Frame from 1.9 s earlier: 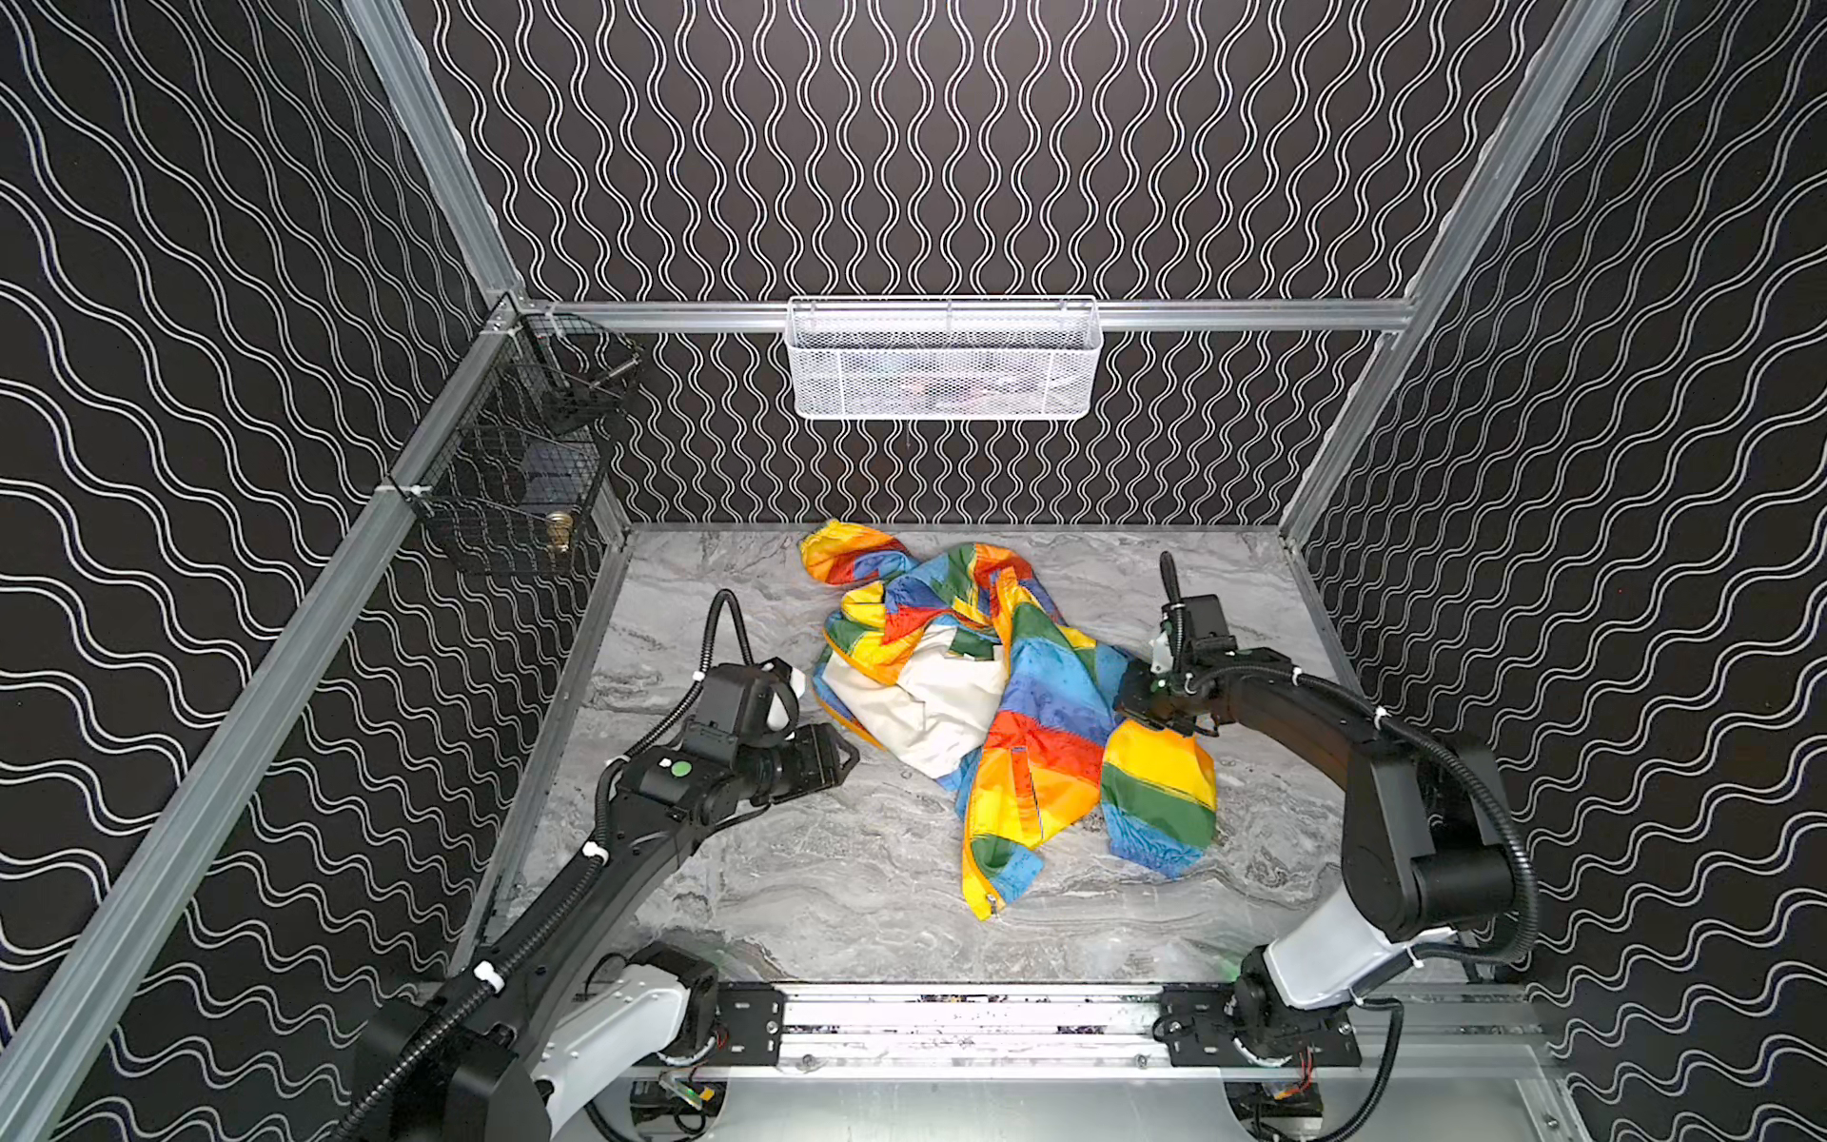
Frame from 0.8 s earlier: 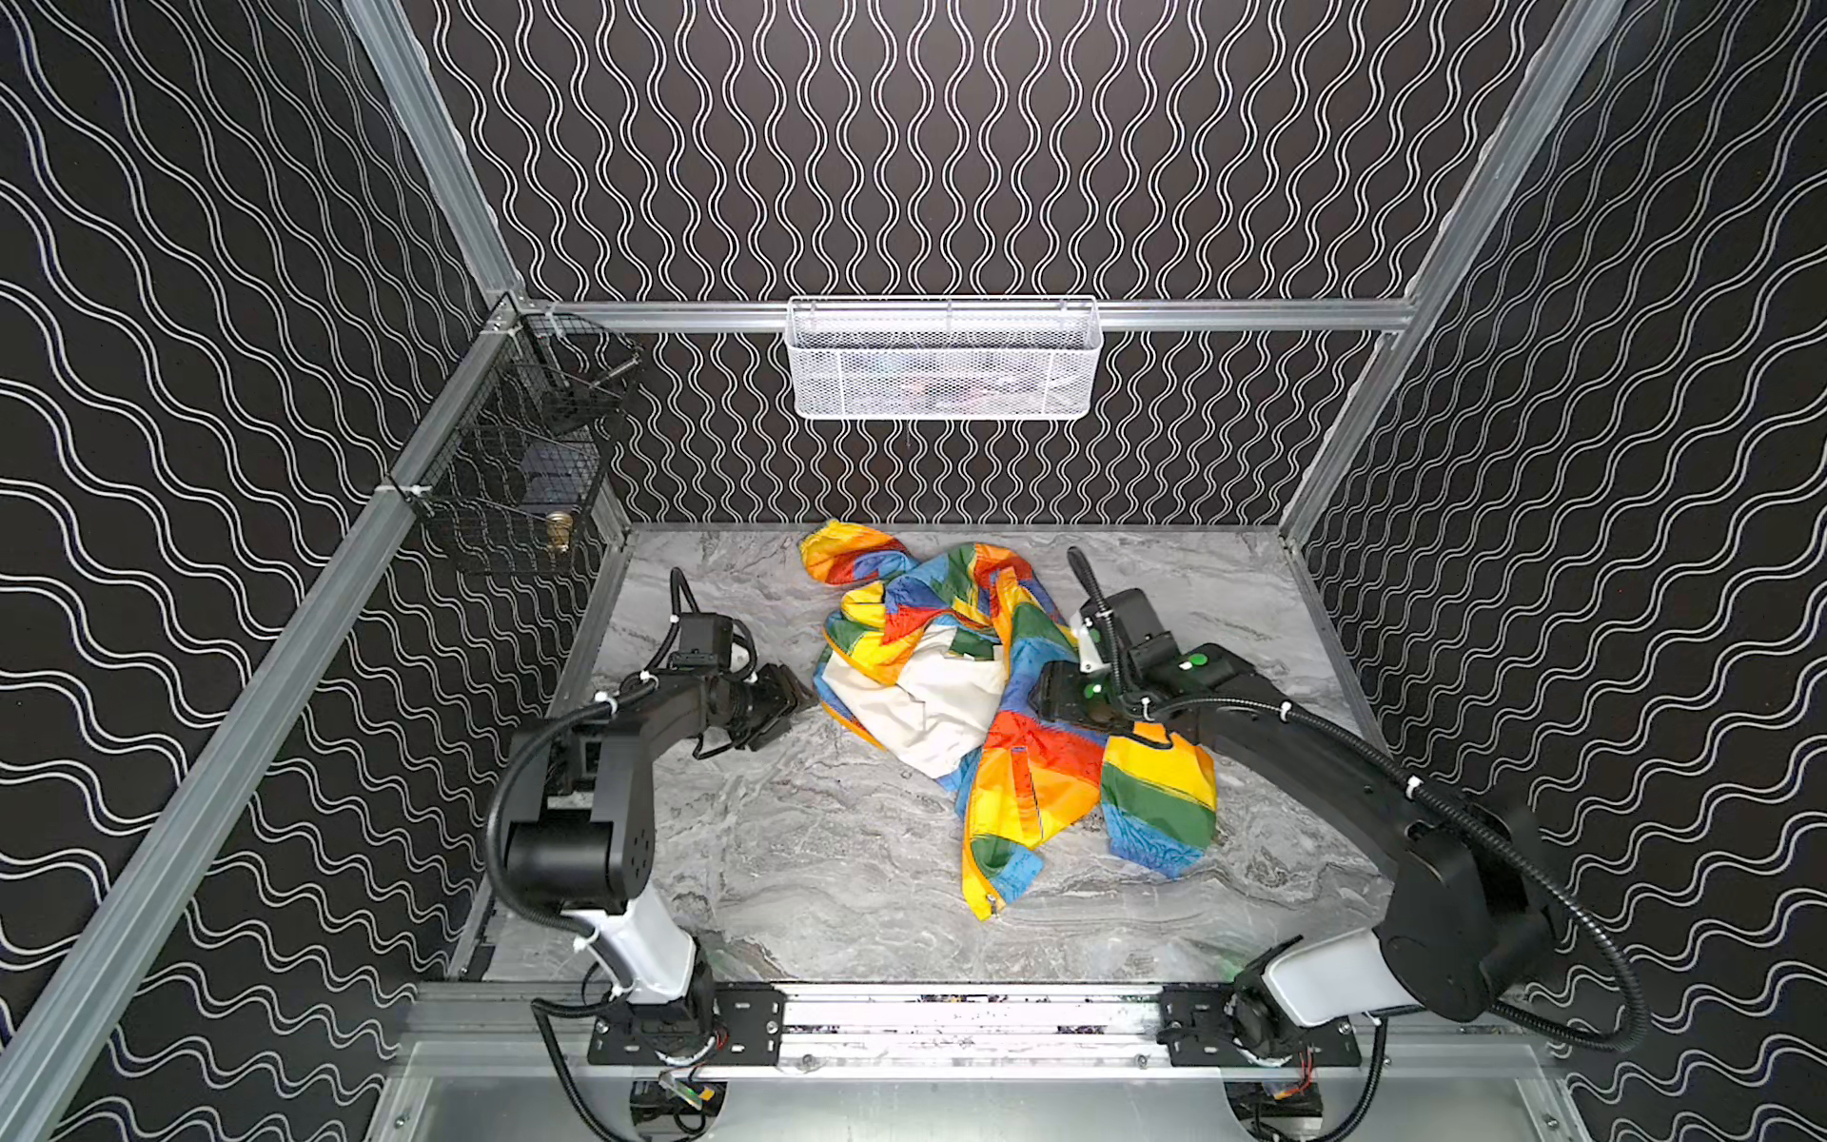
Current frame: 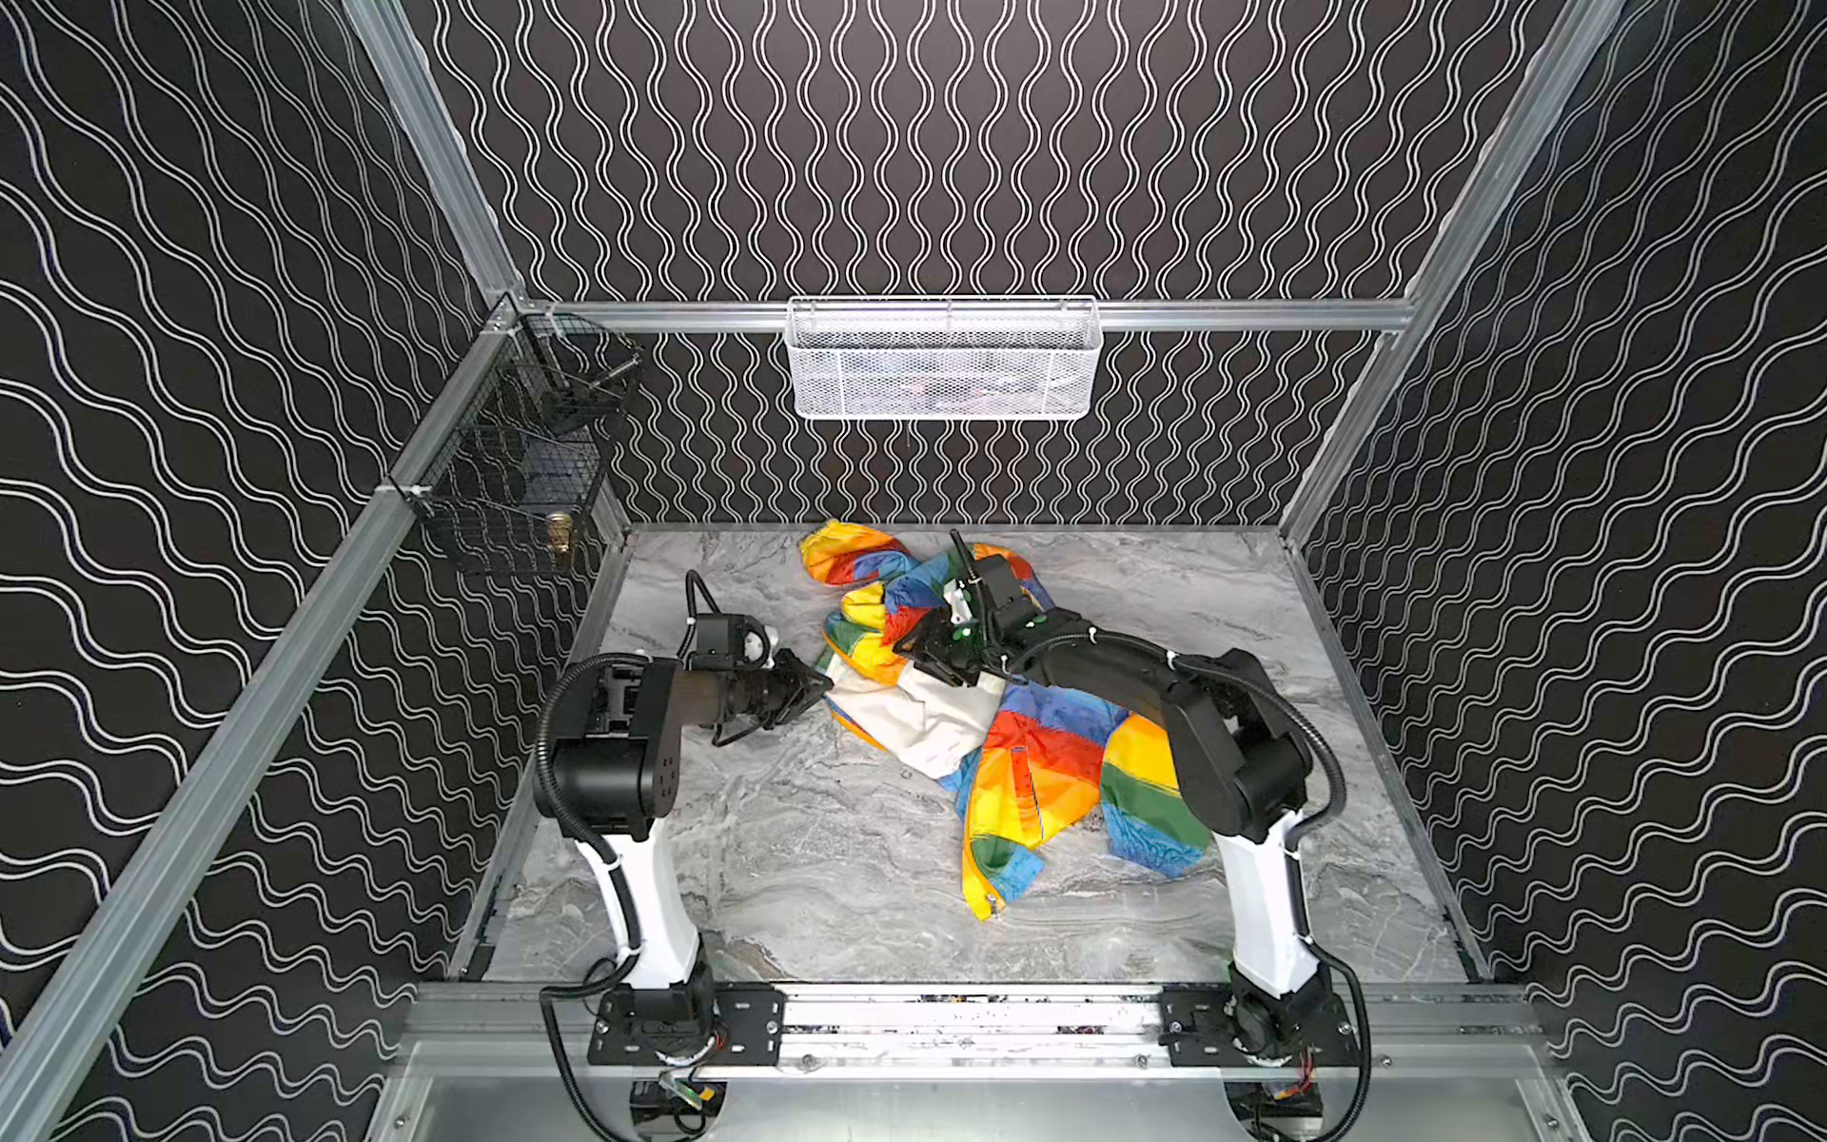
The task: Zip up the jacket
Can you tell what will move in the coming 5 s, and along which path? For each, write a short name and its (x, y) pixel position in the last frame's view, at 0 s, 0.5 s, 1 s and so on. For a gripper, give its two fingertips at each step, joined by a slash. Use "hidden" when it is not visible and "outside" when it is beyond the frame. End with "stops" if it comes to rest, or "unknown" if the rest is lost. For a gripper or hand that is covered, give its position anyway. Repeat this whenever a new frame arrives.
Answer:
left gripper: (831, 679)/(819, 694) (828, 683)/(822, 692) (831, 693)/(823, 701) (835, 713)/(826, 722) (841, 726)/(832, 734) (840, 742)/(831, 750) (835, 730)/(828, 740) (830, 711)/(823, 722) (845, 737)/(839, 748) (916, 808)/(911, 819) (894, 788)/(888, 808)
right gripper: (896, 648)/(919, 671) (888, 648)/(907, 666) (889, 640)/(906, 660) (894, 656)/(909, 673) (882, 668)/(898, 686) (875, 657)/(889, 672) (923, 624)/(935, 637) (984, 586)/(994, 598) (1005, 588)/(1013, 600) (1028, 602)/(1036, 614) (1039, 591)/(1056, 611)

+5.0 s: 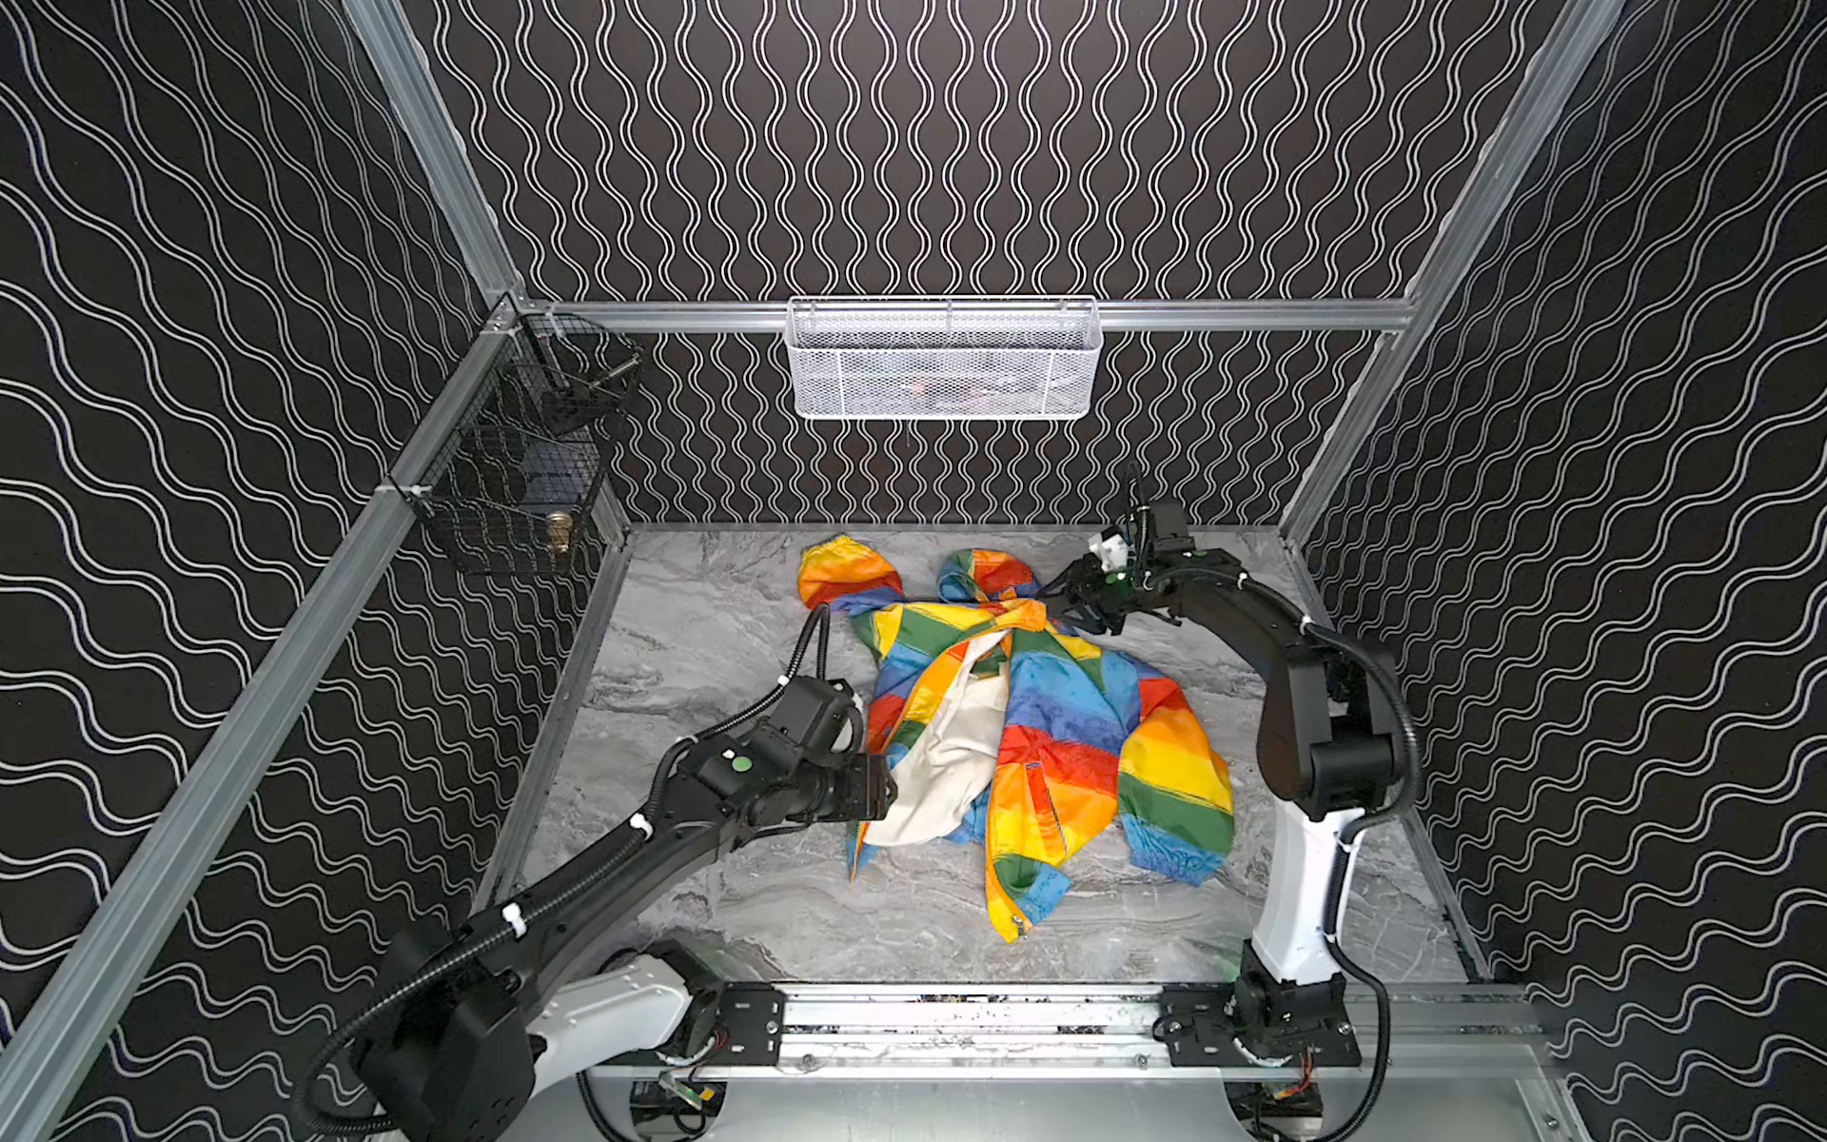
left gripper: (894, 788)/(888, 808) (884, 799)/(878, 818) (873, 811)/(868, 828) (902, 820)/(895, 837) (911, 834)/(902, 851) (911, 837)/(902, 854) (911, 838)/(903, 855) (913, 842)/(905, 859) (938, 850)/(927, 867) (964, 846)/(953, 865) (969, 845)/(959, 864)
right gripper: (1039, 591)/(1056, 611) (992, 614)/(1009, 634) (945, 637)/(962, 657) (933, 634)/(950, 652) (959, 628)/(973, 645) (971, 640)/(982, 660) (971, 630)/(982, 649) (971, 596)/(982, 608) (1005, 596)/(1017, 607) (1050, 597)/(1071, 618) (1062, 696)/(1081, 718)

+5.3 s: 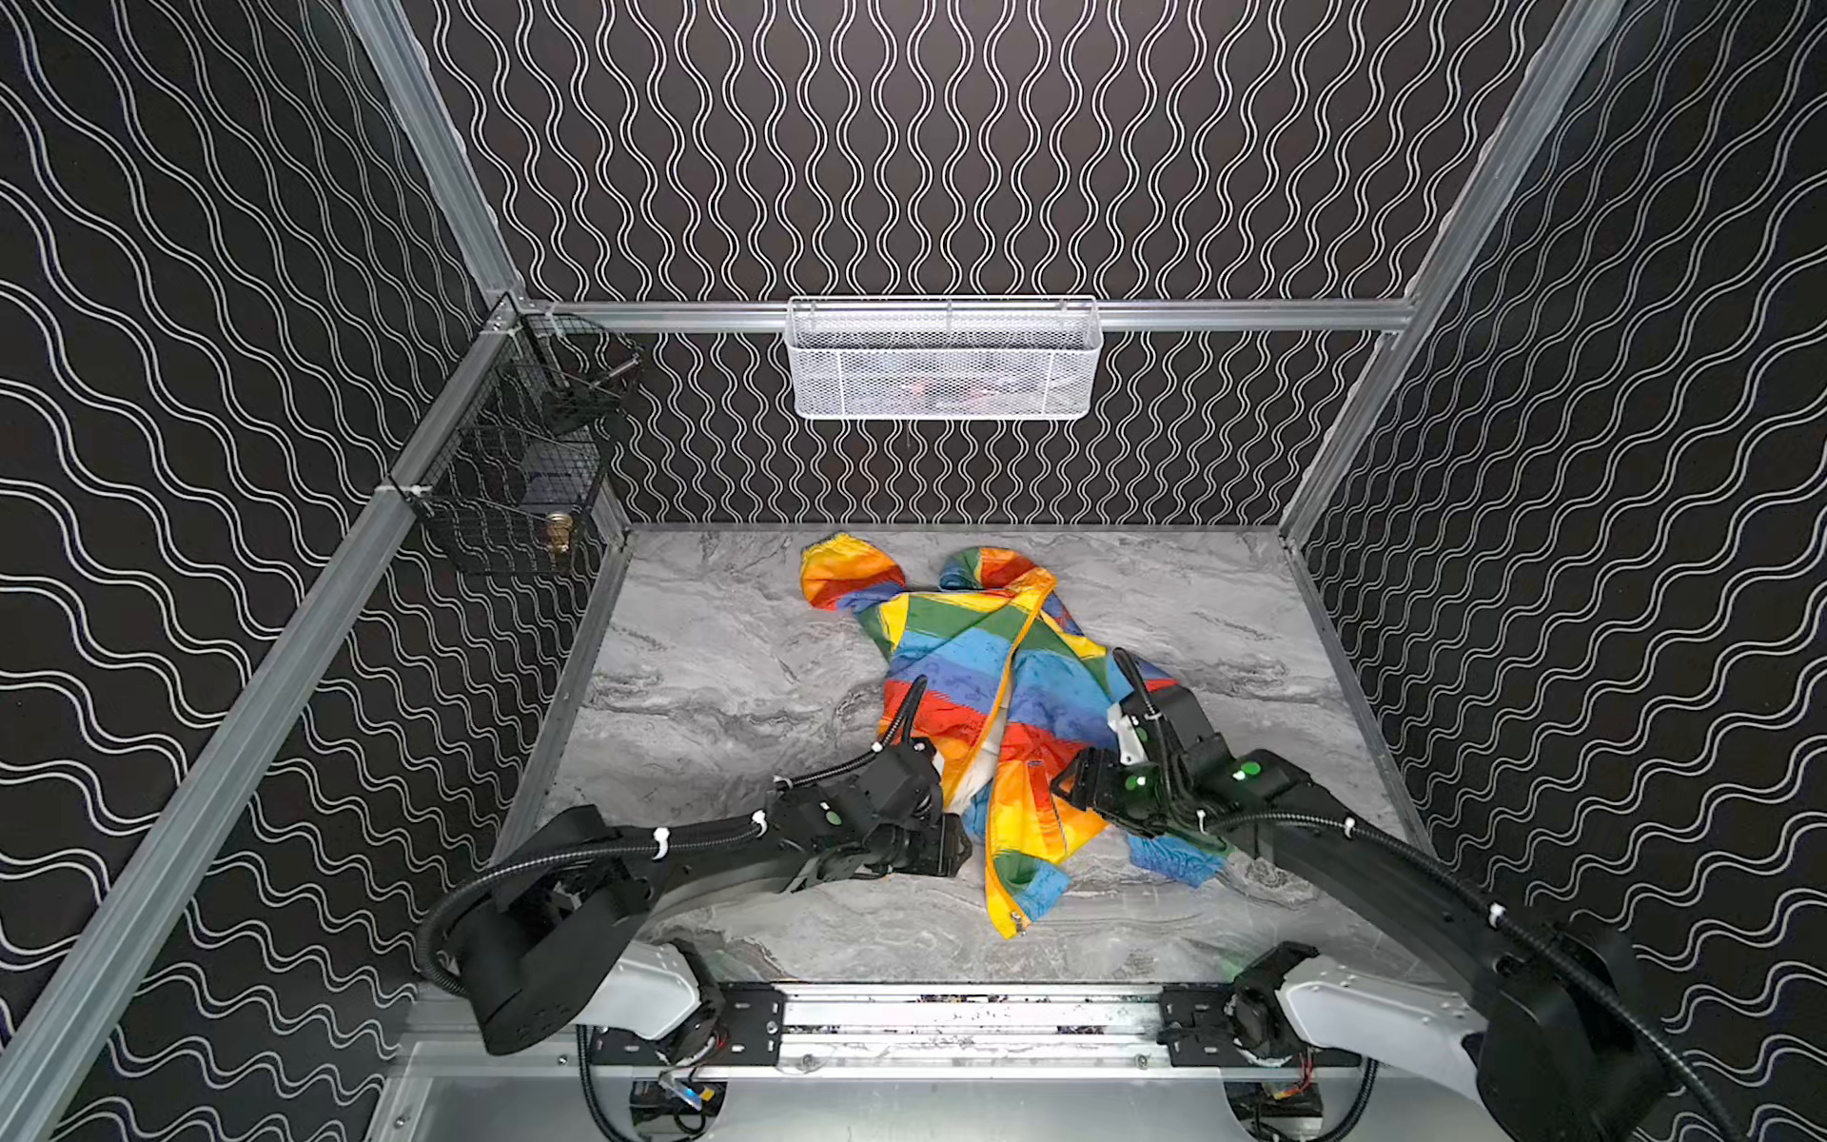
left gripper: (971, 848)/(962, 868) (999, 848)/(991, 862) (1009, 837)/(999, 850) (1018, 827)/(1007, 838) (1015, 831)/(1004, 844) (1003, 845)/(994, 861) (1007, 848)/(997, 864) (1016, 843)/(1005, 858) (1008, 847)/(996, 864) (1004, 842)/(993, 859) (990, 835)/(982, 853)
right gripper: (1051, 785)/(1068, 805) (1045, 834)/(1065, 851) (1045, 843)/(1065, 859) (1045, 853)/(1065, 867) (1036, 839)/(1055, 854) (1022, 811)/(1040, 827) (1021, 799)/(1039, 815) (1031, 806)/(1048, 820) (1028, 801)/(1044, 815) (1025, 794)/(1041, 810) (1024, 785)/(1044, 804)

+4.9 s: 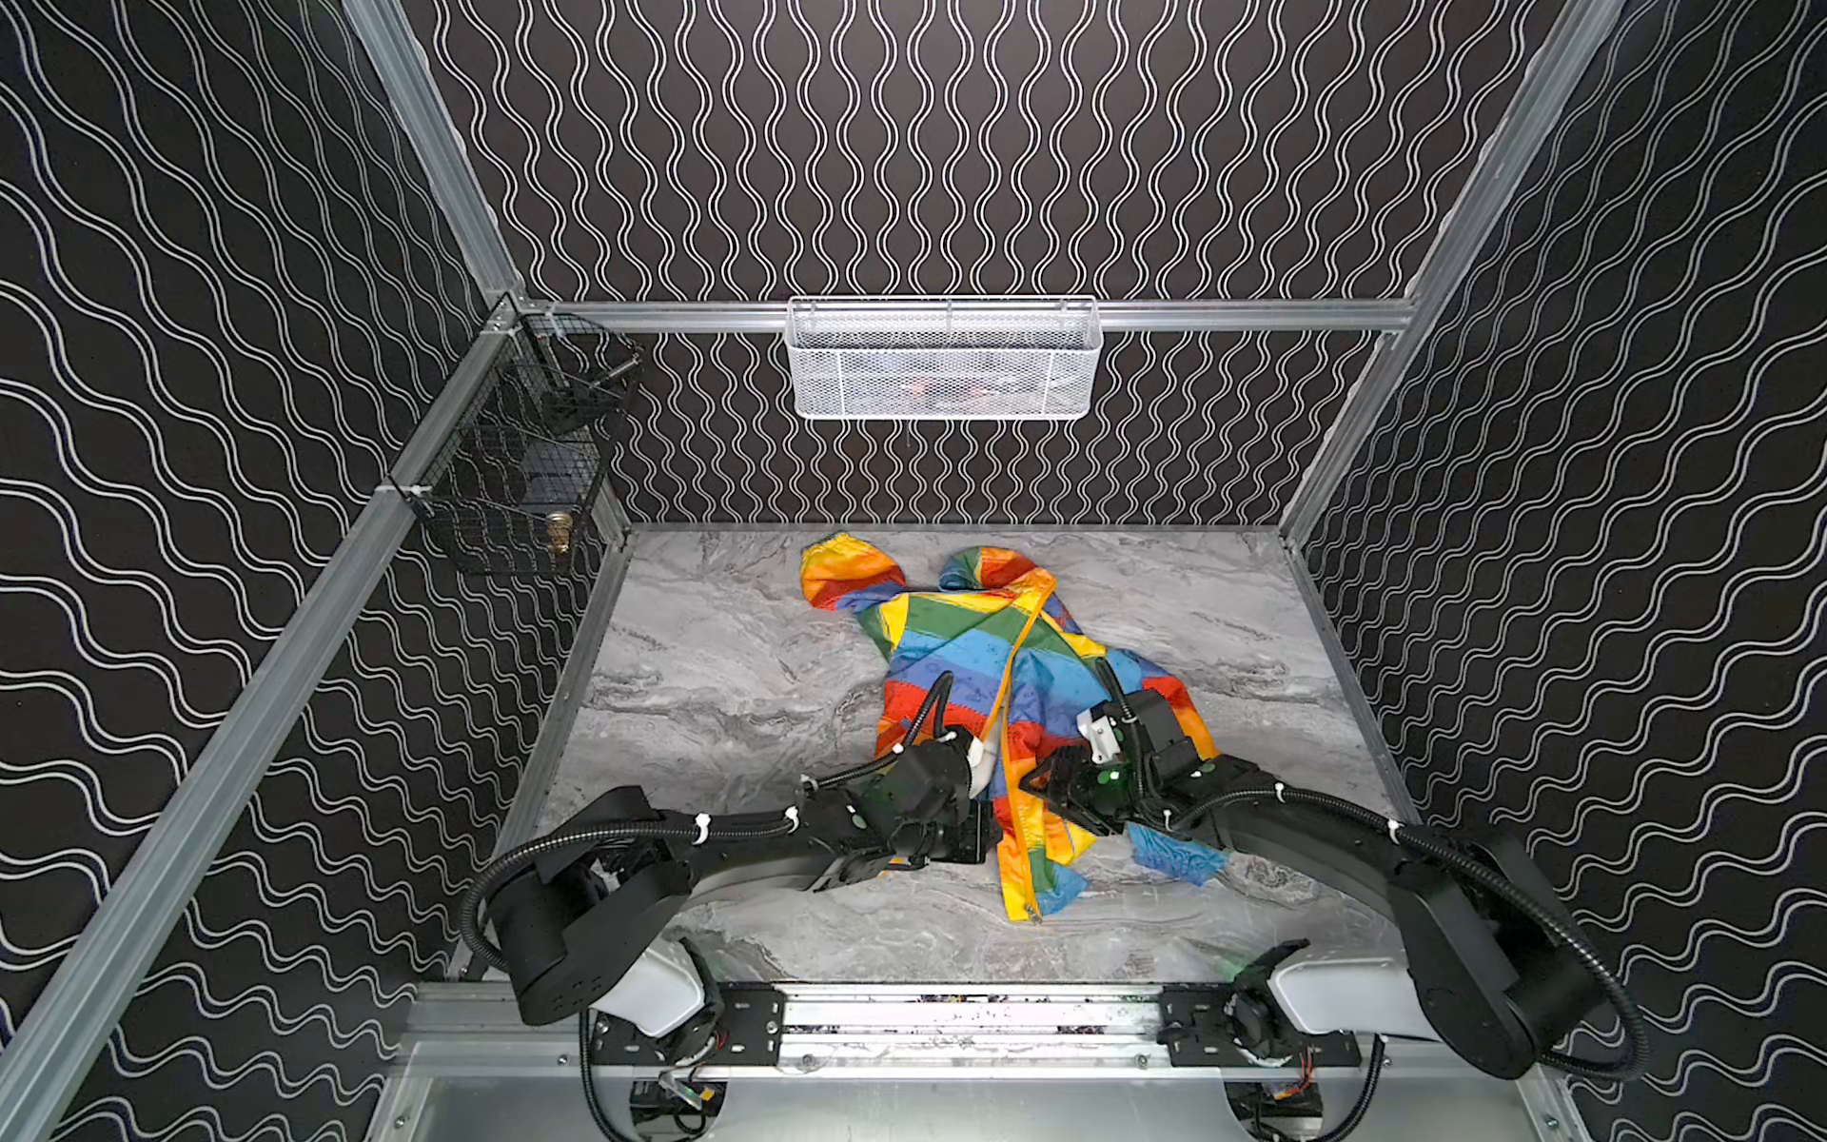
left gripper: (996, 837)/(988, 854) (965, 831)/(959, 848) (955, 822)/(949, 841) (944, 818)/(938, 836) (920, 793)/(915, 810) (894, 760)/(891, 777) (898, 755)/(892, 771) (897, 757)/(892, 774) (894, 762)/(888, 779) (889, 769)/(883, 786) (880, 774)/(874, 791)
right gripper: (1019, 782)/(1039, 802) (1045, 794)/(1062, 811) (1059, 822)/(1074, 837) (1067, 824)/(1081, 838) (1081, 819)/(1096, 834) (1097, 817)/(1111, 832) (1085, 741)/(1101, 761) (1047, 618)/(1066, 641) (1025, 575)/(1043, 597) (1016, 572)/(1028, 588) (989, 566)/(1000, 579)

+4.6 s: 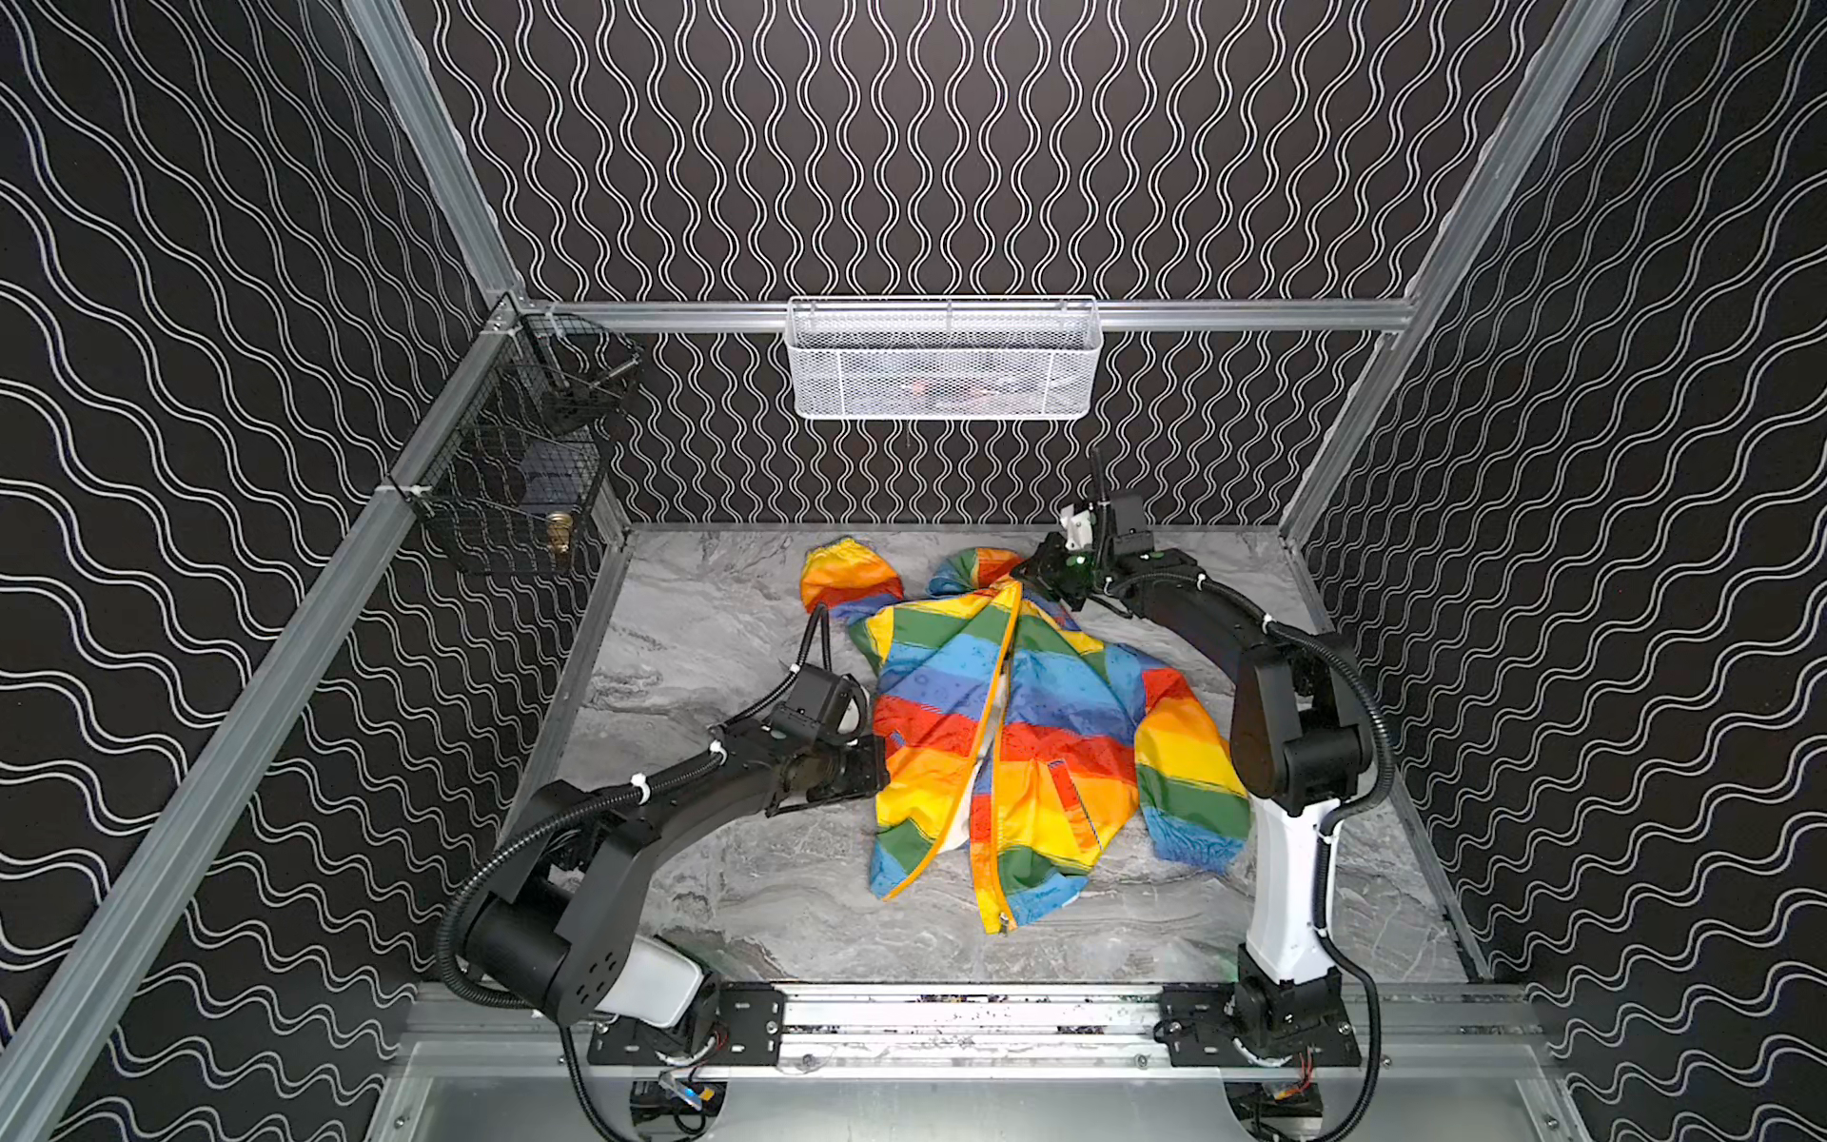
left gripper: (888, 771)/(882, 788) (878, 775)/(872, 792) (875, 780)/(868, 797) (868, 782)/(861, 801) (908, 803)/(901, 823) (958, 813)/(951, 831) (971, 814)/(965, 833) stops
right gripper: (1013, 571)/(1025, 585) (983, 565)/(994, 577) (977, 568)/(991, 581) (997, 556)/(1015, 575) (1015, 564)/(1031, 585) (1019, 585)/(1032, 604) (1031, 586)/(1043, 601) (1049, 579)/(1061, 592) (1061, 572)/(1077, 587) (1070, 565)/(1093, 586) (1048, 641)/(1071, 661)

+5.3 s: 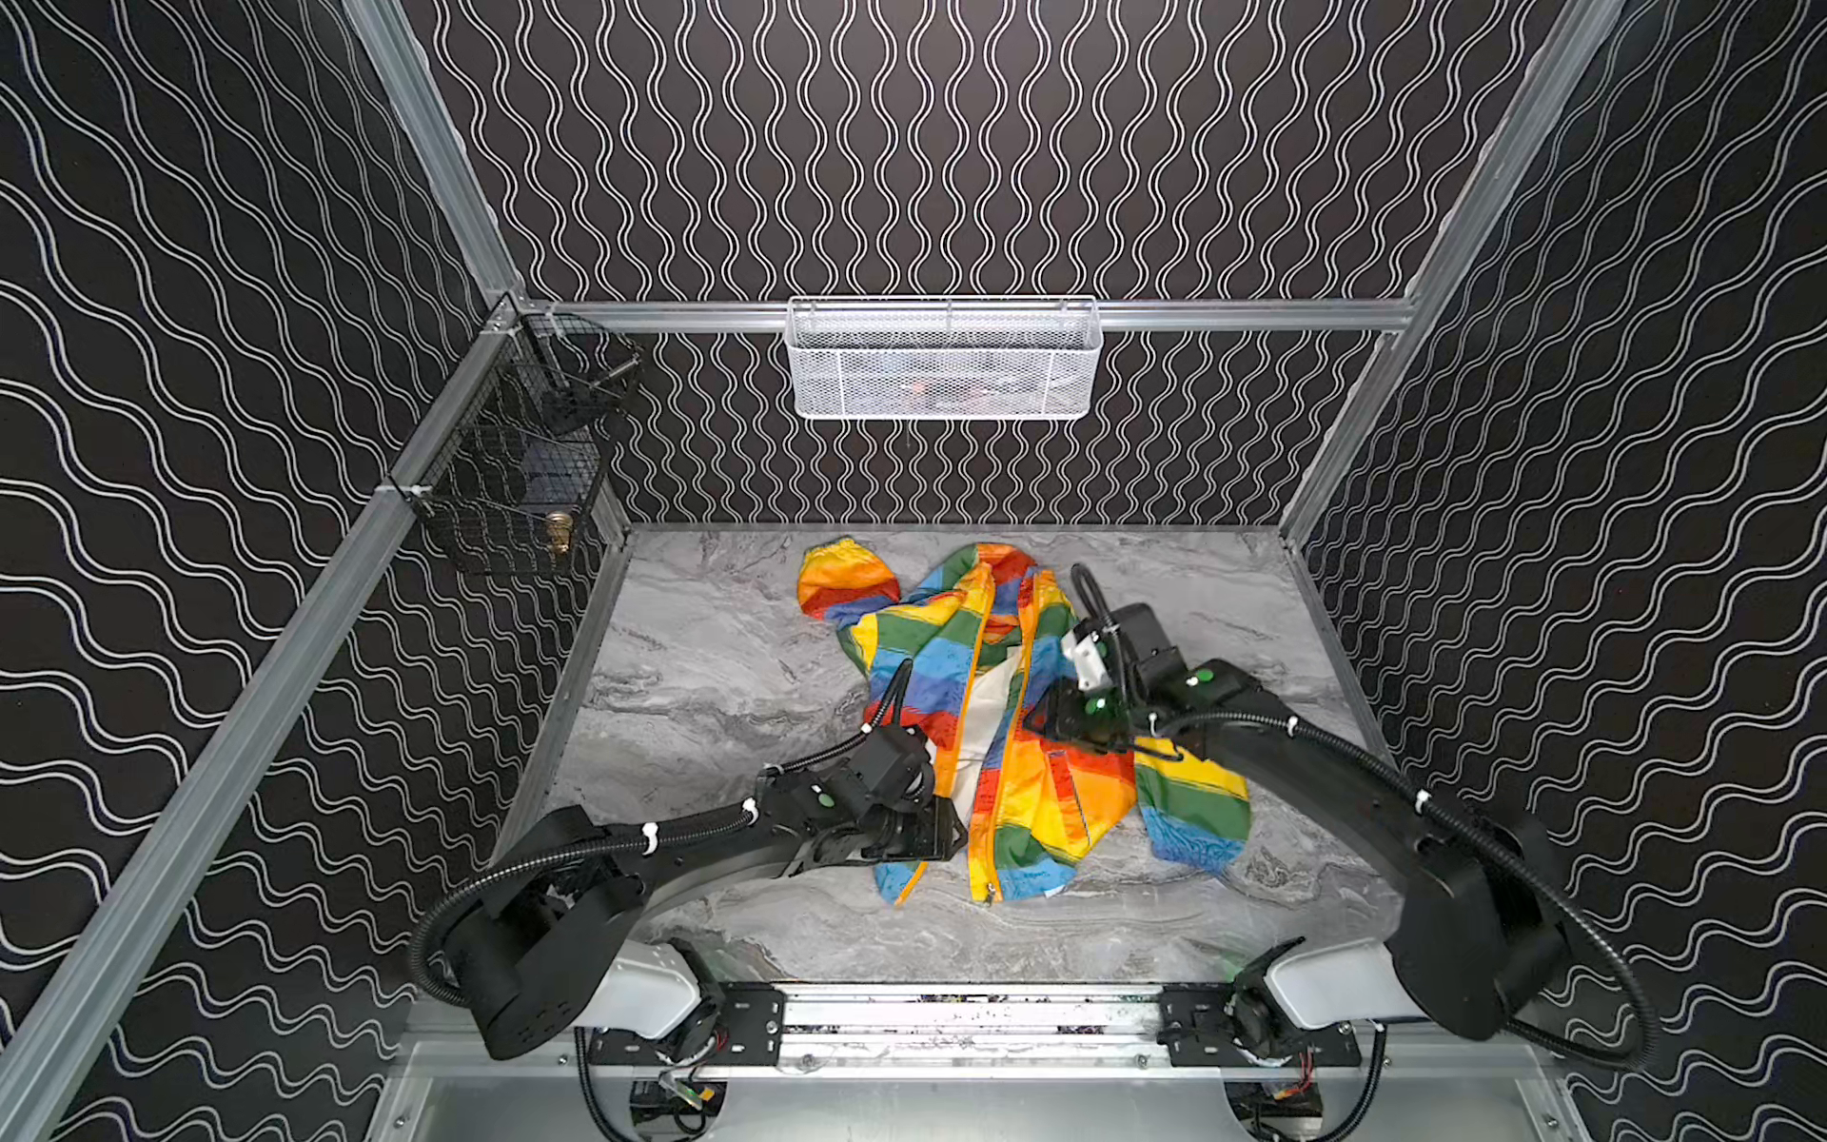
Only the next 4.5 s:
left gripper: (968, 834)/(956, 854) (963, 839)/(952, 859) (955, 835)/(943, 855) (942, 830)/(930, 851) (911, 843)/(900, 868) (899, 865)/(888, 882) (897, 854)/(889, 868) (899, 825)/(891, 839) (871, 757)/(862, 771) (879, 797)/(868, 811)
right gripper: (1022, 719)/(1042, 737) (984, 809)/(1003, 823) (994, 834)/(1008, 849) (991, 836)/(1006, 850) (967, 832)/(984, 848) (933, 848)/(954, 862) (930, 853)/(951, 867) (922, 851)/(945, 865) (922, 819)/(945, 837) (922, 811)/(945, 828)

